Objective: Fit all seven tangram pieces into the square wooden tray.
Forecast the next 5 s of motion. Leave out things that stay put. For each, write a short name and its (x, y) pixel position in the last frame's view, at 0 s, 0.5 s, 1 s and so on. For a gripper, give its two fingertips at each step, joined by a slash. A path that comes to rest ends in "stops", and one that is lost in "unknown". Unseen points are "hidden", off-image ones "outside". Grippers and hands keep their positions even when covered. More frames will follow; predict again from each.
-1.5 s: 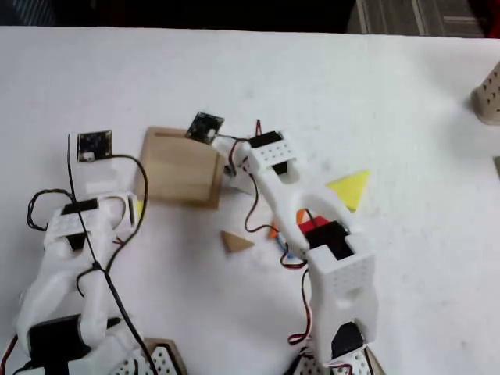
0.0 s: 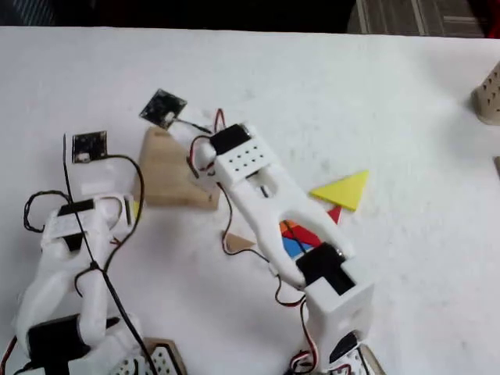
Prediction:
right gripper: (219, 170)/(205, 184) (234, 170)/(219, 183) (249, 170)/(233, 182) (257, 170)/(240, 182) (258, 170)/(241, 183) (260, 170)/(242, 183) (261, 170)/(242, 183) (259, 170)/(243, 184) (258, 170)/(243, 184) (259, 174)/(243, 188) (259, 178)/(244, 192)

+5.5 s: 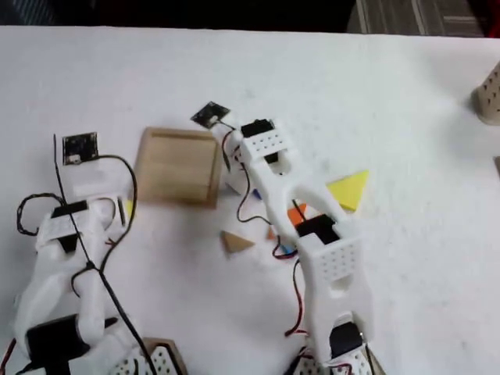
dark purple triangle: (255, 189) (249, 192) (244, 196) (238, 199) (238, 199) (237, 198) (236, 197) (236, 196) (236, 195) hidden hidden
right gripper: (260, 182)/(245, 196) (258, 181)/(243, 193) (257, 179)/(242, 190) (255, 178)/(241, 187) (229, 192)/(216, 202) (230, 193)/(217, 203) (233, 192)/(221, 202) (235, 192)/(224, 202) (238, 191)/(227, 201) (219, 188)/(208, 198) (202, 184)/(191, 193)

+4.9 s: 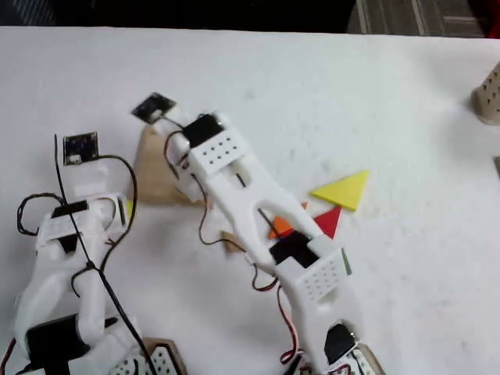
square wooden tray: (176, 166) (174, 166) (177, 171) (184, 179) (190, 187) (224, 201) (228, 200) (227, 198) (227, 198) (220, 198) (208, 190)
dark purple triangle: hidden (187, 180) (192, 184) (198, 190) (205, 196) (236, 211) (240, 209) (239, 207) (239, 207) (231, 209) (217, 202)
left gripper: (117, 207)/(128, 206) (90, 208)/(101, 205) (79, 208)/(90, 204) (79, 208)/(89, 204) (78, 208)/(88, 203) (78, 208)/(88, 203) (86, 212)/(96, 208) (124, 226)/(135, 224) (181, 225)/(192, 227) (180, 213)/(191, 215) (173, 195)/(184, 197)
right gripper: (203, 186)/(193, 195) (196, 176)/(186, 185) (202, 173)/(191, 182) (217, 176)/(205, 183) (231, 178)/(219, 184) (270, 194)/(258, 198) (279, 200)/(265, 203) (302, 189)/(287, 191) (330, 215)/(315, 216) (336, 222)/(320, 223) (336, 222)/(320, 223)

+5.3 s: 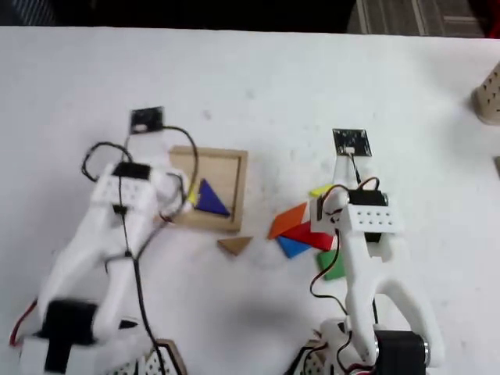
dark purple triangle: (209, 201) (209, 201) (209, 201) hidden hidden hidden hidden hidden hidden hidden (187, 203)
left gripper: (178, 195)/(189, 198) (197, 211)/(208, 214) (188, 202)/(199, 204) (203, 205)/(214, 209) (192, 198)/(203, 200) (170, 196)/(181, 198) (182, 197)/(193, 199) (190, 196)/(201, 199) (181, 194)/(192, 197) (173, 192)/(184, 194) (169, 191)/(180, 193)

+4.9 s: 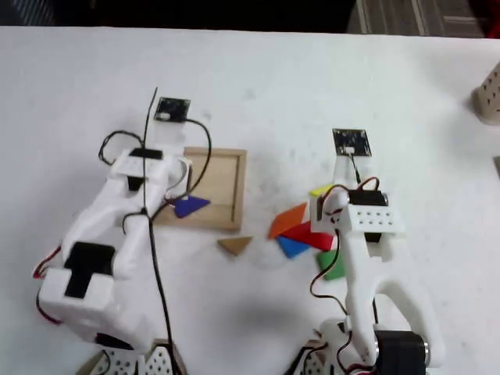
square wooden tray: (201, 187) (199, 189) (197, 191) (196, 193) stops
dark purple triangle: (187, 203) hidden hidden hidden (162, 212) stops
orange parallelogram: (287, 220) (287, 220) (287, 220) (287, 220) (287, 220) (289, 201) (290, 189) (288, 187) (284, 189) (279, 192) (281, 192)
large yellow triangle: (345, 191) (345, 191) (345, 191) (345, 191) (345, 191) (345, 190) (342, 183) (339, 174) stops
left gripper: (166, 190)/(177, 191) (181, 197)/(192, 200) (183, 203)/(193, 206) (166, 206)/(177, 209) (150, 209)/(161, 211) (146, 204)/(157, 205) (144, 201)/(155, 202) stops
right gripper: (336, 222)/(320, 223) (336, 222)/(320, 223) (330, 221)/(314, 223) (316, 221)/(298, 223) (302, 220)/(283, 223) (304, 203)/(284, 207) (306, 188)/(285, 188) (303, 180)/(282, 172) (295, 180)/(274, 174) (293, 176)/(271, 181) (300, 176)/(280, 178)

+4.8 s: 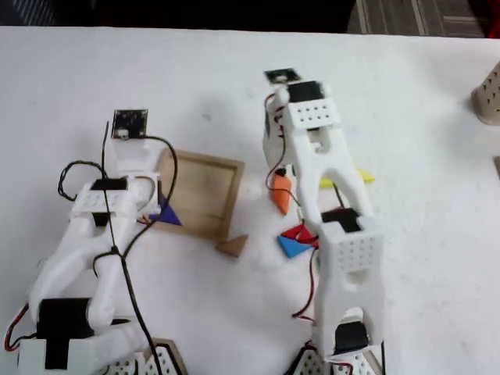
orange parallelogram: (281, 192) (280, 192) (280, 193) (279, 193) (280, 194) (269, 194) (240, 193) (212, 192) stops
left gripper: (144, 201)/(155, 202) (144, 201)/(155, 202) (144, 201)/(155, 202) (144, 201)/(155, 202) (142, 200)/(153, 201) (138, 199)/(149, 200) (131, 198)/(142, 198) (125, 196)/(136, 196) (142, 197)/(153, 197) (165, 198)/(175, 200) (183, 198)/(194, 202)
right gripper: (302, 170)/(280, 173) (298, 185)/(278, 186) (292, 190)/(273, 187) (289, 188)/(270, 185) (285, 188)/(268, 186) (273, 190)/(260, 189) (246, 191)/(232, 193) (218, 191)/(204, 198) (239, 185)/(223, 190) (271, 178)/(254, 178) (298, 172)/(279, 170)

